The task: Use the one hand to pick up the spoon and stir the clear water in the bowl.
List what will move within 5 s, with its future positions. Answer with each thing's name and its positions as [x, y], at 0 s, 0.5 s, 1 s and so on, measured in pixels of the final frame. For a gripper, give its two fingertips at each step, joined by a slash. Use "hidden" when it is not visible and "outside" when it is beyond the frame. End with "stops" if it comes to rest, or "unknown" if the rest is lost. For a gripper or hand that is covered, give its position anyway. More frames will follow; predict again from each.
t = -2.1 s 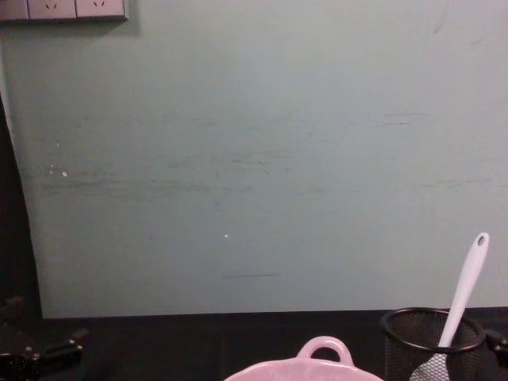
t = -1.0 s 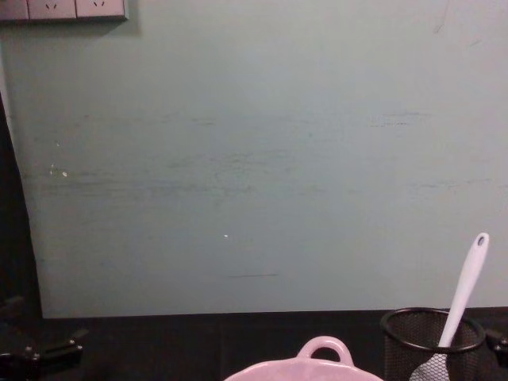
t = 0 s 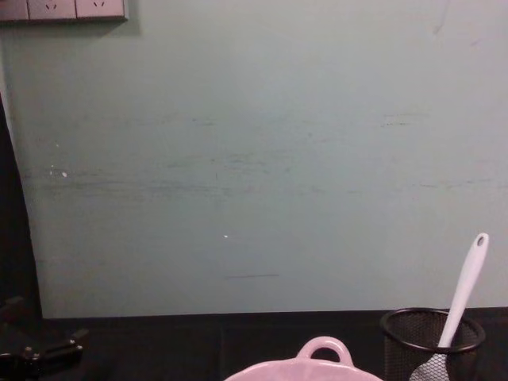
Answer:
white silicone spatula: [451, 327] [451, 327] [451, 327] [451, 327] [450, 326] [456, 321] [440, 257] [437, 213] [439, 202] [417, 217] [362, 252]
robot's right gripper: outside [488, 278]/outside [447, 245]/[482, 276] [438, 239]/[468, 271] [444, 243]/[461, 261] [461, 253]/[466, 256] [445, 181]/[451, 182] [431, 132]/[437, 131] [430, 126]/[436, 125] [430, 127]/[436, 126] [369, 116]/[375, 115]

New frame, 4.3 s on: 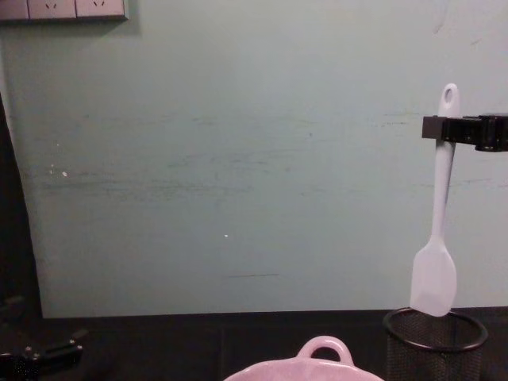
white silicone spatula: [439, 203] [384, 238] [329, 272] [288, 301] [305, 307] [322, 312] [315, 317] [292, 322] [269, 326] [275, 331] [288, 337]
robot's right gripper: [430, 126]/[436, 125] [419, 116]/[425, 115] [299, 160]/[306, 158] [263, 236]/[270, 232] [255, 245]/[262, 242] [295, 243]/[301, 241] [328, 243]/[335, 240] [271, 258]/[278, 254] [244, 253]/[252, 250] [307, 246]/[313, 243] [324, 248]/[331, 245]

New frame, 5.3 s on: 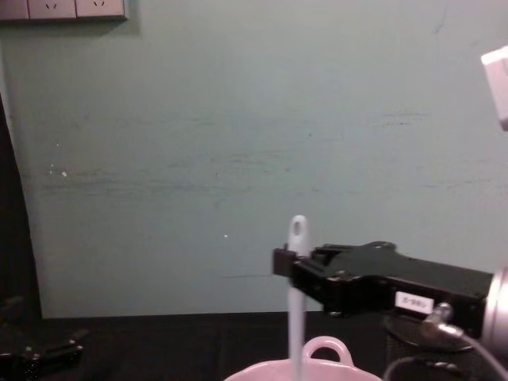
white silicone spatula: [296, 340] [304, 327] [320, 316] [314, 324] [275, 333] [304, 318] [338, 316] [310, 325] [270, 331] [315, 321] [323, 334]
robot's right gripper: [282, 258]/[289, 254] [255, 251]/[263, 248] [314, 242]/[321, 240] [322, 248]/[329, 245] [254, 256]/[262, 252] [290, 245]/[297, 243] [337, 237]/[345, 235] [281, 259]/[288, 255] [253, 254]/[260, 251] [309, 244]/[316, 242] [329, 252]/[336, 249]

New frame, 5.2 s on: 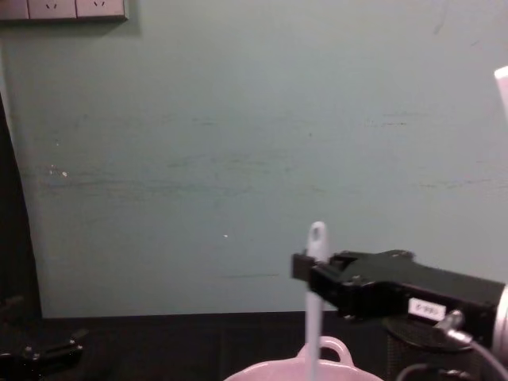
white silicone spatula: [313, 343] [294, 337] [314, 322] [349, 325] [276, 346] [264, 335] [328, 319] [309, 334] [286, 327] [328, 253] [386, 228]
robot's right gripper: [300, 263]/[308, 259] [249, 262]/[257, 258] [307, 250]/[314, 248] [338, 249]/[345, 247] [259, 266]/[267, 262] [248, 257]/[255, 255] [318, 243]/[325, 241] [309, 255]/[316, 252] [254, 260]/[261, 256] [312, 165]/[319, 164] [411, 111]/[417, 111]

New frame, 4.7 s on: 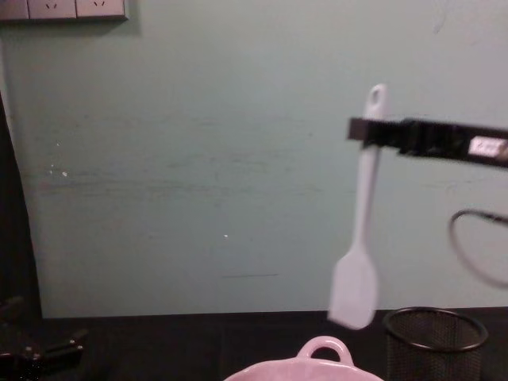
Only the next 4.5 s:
white silicone spatula: [364, 210] [401, 240] [433, 273] [438, 311] [448, 324] [453, 330] stops
robot's right gripper: [359, 126]/[366, 126] [434, 122]/[440, 123] [426, 202]/[431, 203] [433, 241]/[438, 242] [444, 260]/[464, 267] [456, 261]/[496, 272] outside outside [502, 331]/outside [503, 331]/outside

